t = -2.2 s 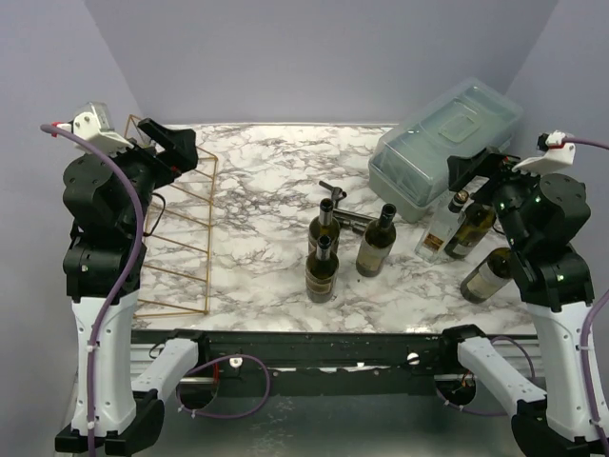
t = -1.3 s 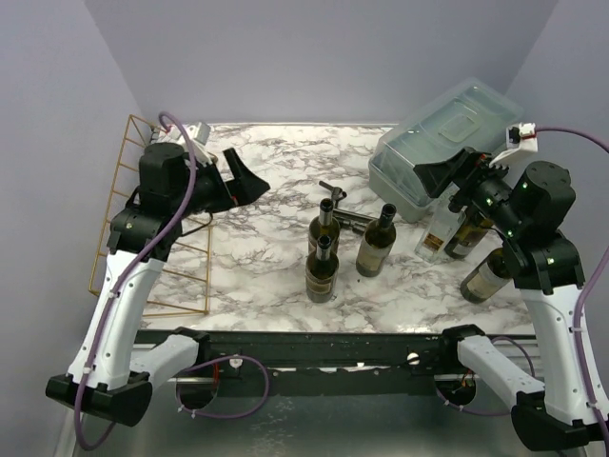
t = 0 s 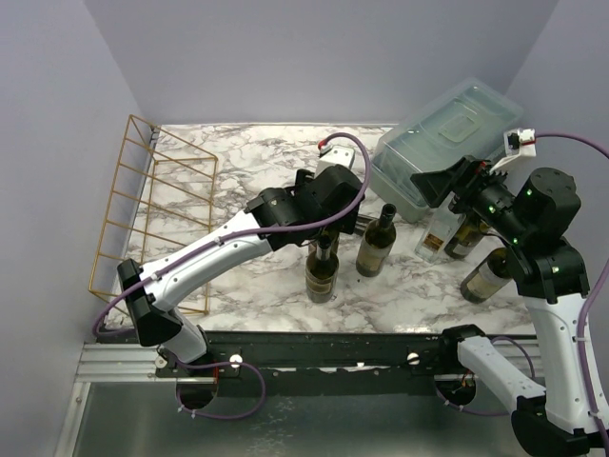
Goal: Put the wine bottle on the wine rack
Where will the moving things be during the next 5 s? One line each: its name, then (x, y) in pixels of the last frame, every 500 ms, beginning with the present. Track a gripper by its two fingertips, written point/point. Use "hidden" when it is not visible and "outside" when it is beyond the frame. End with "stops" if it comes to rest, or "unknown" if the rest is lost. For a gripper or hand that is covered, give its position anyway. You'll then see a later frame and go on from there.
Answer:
olive green wine bottle with silver neck: (324, 233) (324, 233) (324, 233) (317, 227) (293, 207) (249, 179) (204, 155) (186, 144) (184, 139) (185, 146) (180, 146)
robot's left gripper: (314, 206)/(347, 215) (322, 209)/(343, 216) (325, 210)/(337, 213) (317, 200)/(329, 203) (281, 172)/(293, 173) (228, 142)/(240, 141) (165, 119)/(176, 114) (159, 120)/(167, 113) (148, 116)/(155, 109) (150, 126)/(156, 118) (144, 126)/(150, 118)
robot's right gripper: (414, 175)/(442, 175) (415, 177)/(444, 178) (415, 178)/(444, 178) (416, 178)/(445, 179) (415, 180)/(443, 181) (409, 185)/(436, 188) (402, 192)/(427, 197) (408, 185)/(435, 190) (407, 185)/(434, 190) stops

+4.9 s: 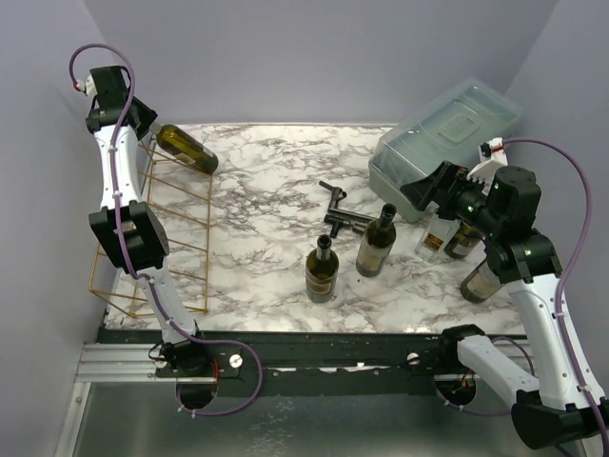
robot's left gripper: (145, 126)/(151, 118) (142, 129)/(149, 118) (142, 139)/(157, 117) (156, 132)/(175, 107) (236, 149)/(265, 136) (267, 182)/(297, 180) (308, 218)/(346, 230) (303, 234)/(343, 248) (306, 243)/(337, 252) (306, 247)/(330, 254) (318, 246)/(330, 249)
robot's right gripper: (404, 187)/(430, 193) (403, 187)/(429, 193) (403, 187)/(429, 194) (402, 188)/(428, 195) (402, 192)/(428, 198) (396, 206)/(421, 208) (391, 212)/(418, 209) (401, 216)/(430, 213) stops

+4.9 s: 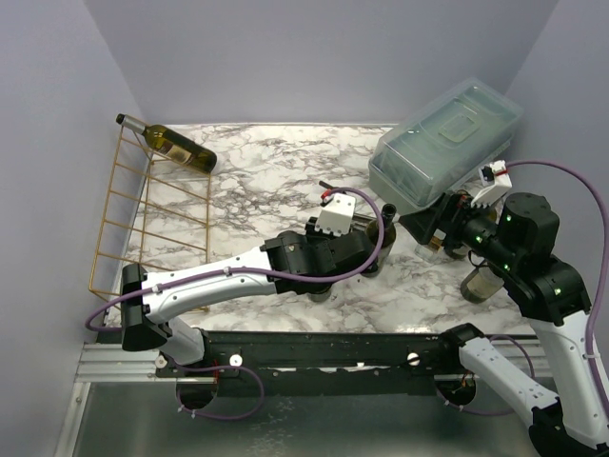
dark wine bottle with brown label: (322, 271) (310, 263) (278, 229) (231, 185) (183, 157) (179, 158) (176, 168) (175, 168) stops
robot's left gripper: (317, 247)/(330, 250) (310, 240)/(321, 243) (271, 201)/(283, 202) (208, 157)/(219, 154) (148, 141)/(155, 133) (142, 146)/(148, 137) (141, 154)/(147, 145) (142, 153)/(148, 145) (142, 154)/(147, 146) (139, 157)/(147, 145) (139, 167)/(150, 150)
robot's right gripper: (401, 217)/(429, 217) (401, 217)/(429, 217) (395, 212)/(423, 213) (388, 199)/(415, 201) stops

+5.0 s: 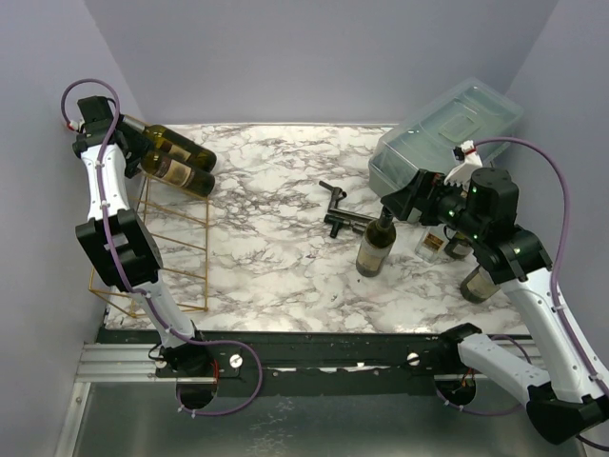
green wine bottle with white label: (377, 243) (377, 243) (377, 243) (377, 243) (377, 243) (377, 243) (377, 243) (376, 243) (375, 242) (365, 238) (332, 222)
robot's left gripper: (139, 168)/(150, 150) (142, 170)/(157, 145) (216, 165)/(242, 144) (282, 206)/(310, 196) (335, 239)/(363, 253) (362, 237)/(390, 268) (367, 214)/(399, 236) (373, 215)/(396, 231) (380, 216)/(389, 222) (362, 205)/(372, 209) (322, 189)/(332, 190)
robot's right gripper: (384, 198)/(412, 200) (385, 198)/(413, 200) (393, 203)/(420, 207) (402, 213)/(426, 219) (404, 214)/(428, 221) (411, 214)/(435, 221) (414, 214)/(439, 221) (431, 204)/(460, 208) (433, 203)/(463, 207) (429, 205)/(459, 210) (415, 205)/(443, 209)

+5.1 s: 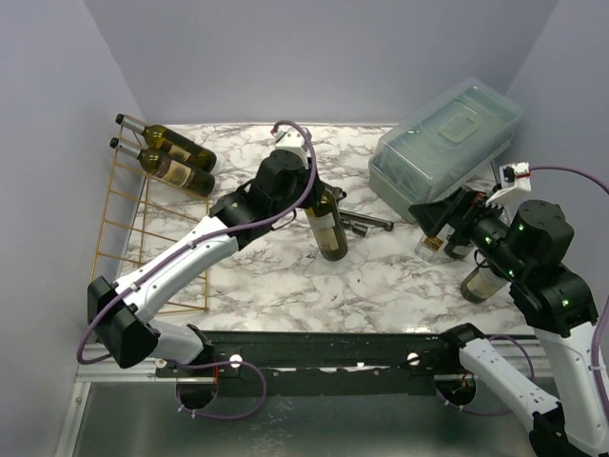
green wine bottle with white label: (324, 219) (263, 200) (203, 181) (185, 174) (174, 180) (169, 189) stops
robot's left gripper: (311, 185)/(322, 185) (237, 167)/(247, 165) (175, 154)/(184, 149) (147, 152)/(155, 145) (134, 162)/(141, 154) (133, 176)/(139, 168) (135, 184)/(140, 175) (135, 185)/(138, 176) (134, 187)/(138, 176) (135, 199)/(142, 179) (141, 195)/(152, 169)
robot's right gripper: (412, 205)/(440, 210) (404, 201)/(431, 205) (398, 200)/(424, 204) (400, 196)/(427, 200) stops

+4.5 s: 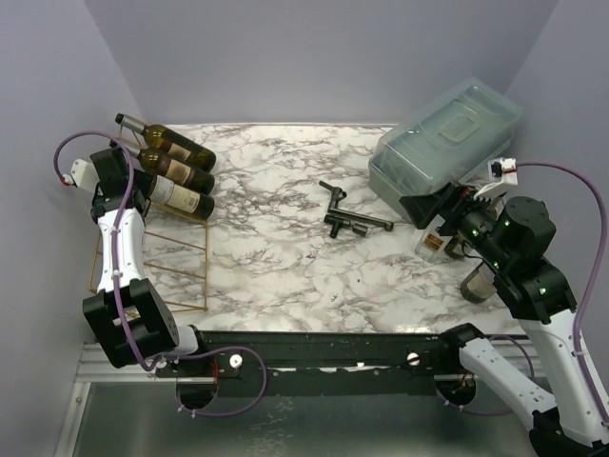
clear square glass bottle: (441, 229) (441, 229) (441, 229) (441, 229) (441, 229) (438, 230) (434, 230) (401, 250) (362, 265) (329, 266) (316, 262)
robot's left gripper: (135, 198)/(142, 179) (140, 196)/(150, 170) (174, 188)/(187, 158) (261, 208)/(284, 190) (265, 242)/(287, 227) (270, 248)/(290, 236) (268, 254)/(290, 244) (270, 251)/(292, 240) (283, 254)/(306, 245) (273, 253)/(294, 243) (267, 253)/(289, 243)
robot's right gripper: (403, 197)/(430, 199) (404, 197)/(431, 199) (412, 197)/(444, 202) (436, 205)/(474, 214) (439, 201)/(470, 209) (443, 196)/(466, 203) (443, 203)/(454, 205) (411, 224)/(421, 223) (376, 236)/(385, 232) (324, 236)/(333, 230) (305, 244)/(314, 237)

